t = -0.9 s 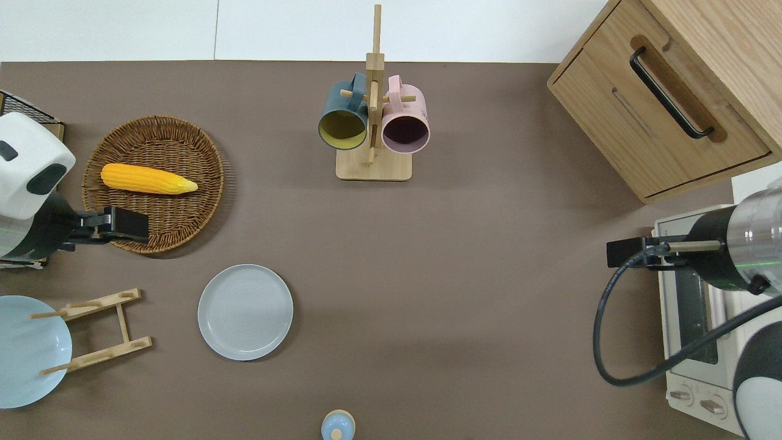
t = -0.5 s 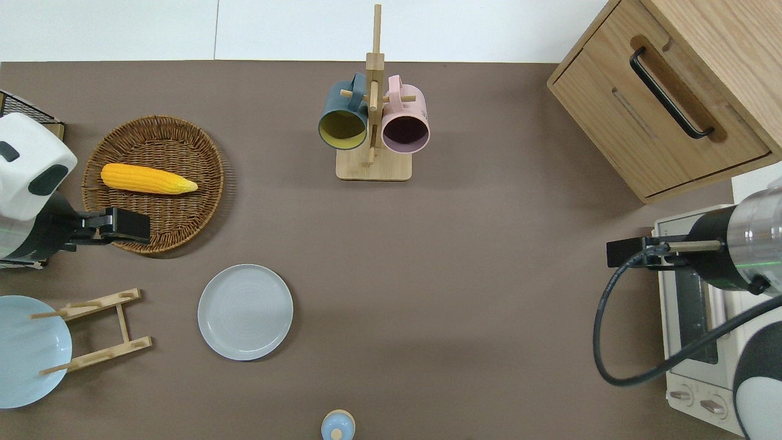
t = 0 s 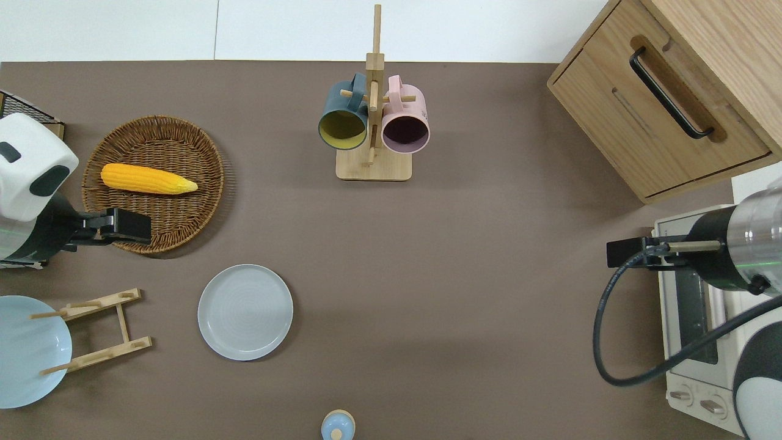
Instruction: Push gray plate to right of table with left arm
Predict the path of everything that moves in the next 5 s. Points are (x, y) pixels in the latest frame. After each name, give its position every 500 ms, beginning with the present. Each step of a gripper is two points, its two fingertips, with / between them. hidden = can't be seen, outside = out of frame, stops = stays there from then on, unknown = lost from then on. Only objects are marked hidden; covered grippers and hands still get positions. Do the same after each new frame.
gray plate: (246, 312) (246, 312) (246, 312) (246, 312) (246, 312) (246, 312) (246, 312) (246, 312) (247, 313) (257, 313) (311, 307)
robot's left gripper: (147, 237)/(78, 244) (138, 243)/(71, 252) (169, 257)/(113, 266) (188, 283)/(137, 291) (207, 307)/(161, 316) (214, 318)/(175, 325) (214, 323)/(190, 328) (205, 325)/(201, 325) (205, 324)/(203, 324) (228, 325)/(227, 325) (272, 322)/(271, 322)

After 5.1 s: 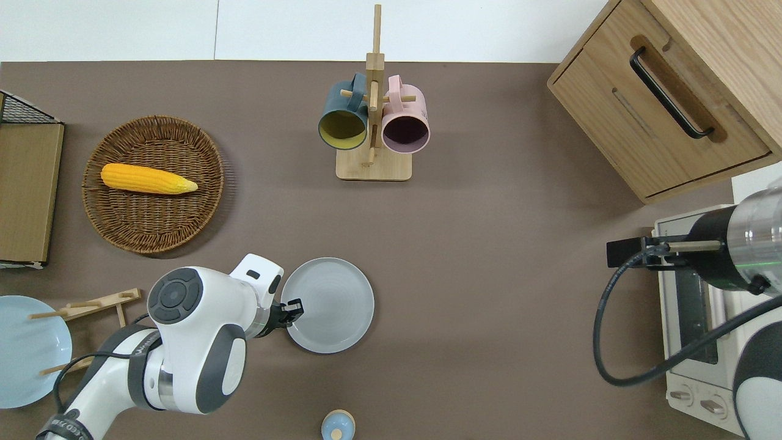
gray plate: (328, 306) (366, 302) (398, 306) (437, 311) (454, 305) (463, 302) stops
robot's left gripper: (288, 322)/(286, 322) (328, 322)/(327, 323) (359, 328)/(358, 328) (400, 332)/(398, 332) (426, 324)/(425, 325) (434, 326)/(420, 335) (435, 329)/(396, 353) (359, 309)/(315, 334) (279, 291)/(228, 310) (197, 284)/(136, 289) (153, 265)/(84, 269)

